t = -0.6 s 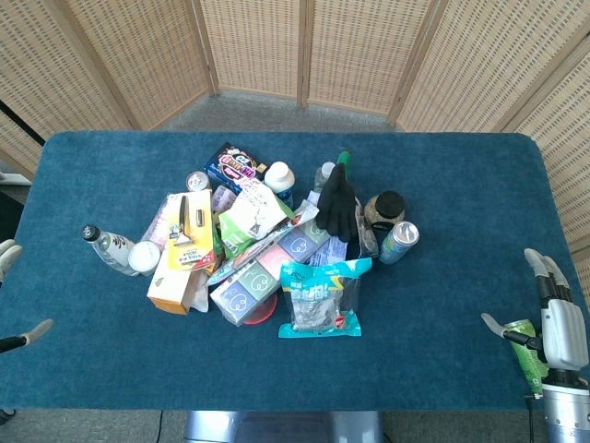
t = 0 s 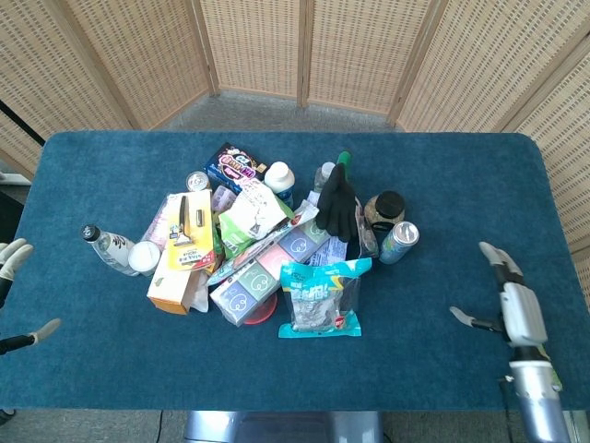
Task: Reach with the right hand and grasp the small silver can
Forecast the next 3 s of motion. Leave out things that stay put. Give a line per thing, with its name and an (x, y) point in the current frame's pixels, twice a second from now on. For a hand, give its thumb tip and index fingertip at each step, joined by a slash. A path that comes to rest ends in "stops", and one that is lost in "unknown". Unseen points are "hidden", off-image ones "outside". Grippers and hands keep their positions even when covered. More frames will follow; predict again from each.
small silver can: (398, 243) (398, 243) (388, 241) (387, 248) (396, 251) (406, 234) (408, 217)
right robot hand: (451, 308)/(480, 244) (404, 283)/(427, 223) (374, 279)/(396, 217) (370, 271)/(387, 227) (383, 259)/(397, 233) (395, 241)/(411, 214) (395, 228)/(414, 197)

